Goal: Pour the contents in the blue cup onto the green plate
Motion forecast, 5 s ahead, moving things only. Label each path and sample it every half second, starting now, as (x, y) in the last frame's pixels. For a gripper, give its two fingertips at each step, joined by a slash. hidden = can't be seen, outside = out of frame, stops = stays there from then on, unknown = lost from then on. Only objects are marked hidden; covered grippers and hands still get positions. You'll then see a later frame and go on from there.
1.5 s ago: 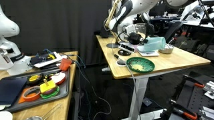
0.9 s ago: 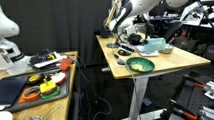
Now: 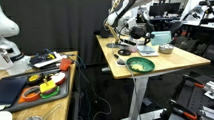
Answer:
light blue plastic cup: (161, 38) (161, 38) (161, 39) (161, 37) (162, 34) (162, 34) (158, 34) (155, 32) (154, 33) (150, 35) (145, 37)
gripper: (155, 37)/(160, 41) (155, 37)/(160, 40) (155, 38)/(160, 41) (156, 37)/(158, 38) (157, 35)/(158, 35) (157, 35)/(158, 36) (155, 36)/(153, 36) (154, 33)/(149, 33) (153, 34)/(148, 34) (148, 36)/(142, 36) (147, 36)/(140, 35)

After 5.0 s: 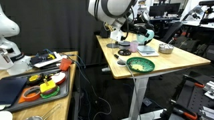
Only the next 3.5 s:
light blue plastic cup: (145, 37) (145, 40) (145, 44) (147, 44) (152, 48) (152, 51) (152, 53) (152, 55)
gripper: (147, 36)/(140, 35) (155, 42)/(146, 40) (154, 42)/(145, 40) (151, 44)/(142, 41) (158, 49)/(148, 47) (158, 52)/(147, 50) (158, 55)/(147, 54) (158, 55)/(147, 54)

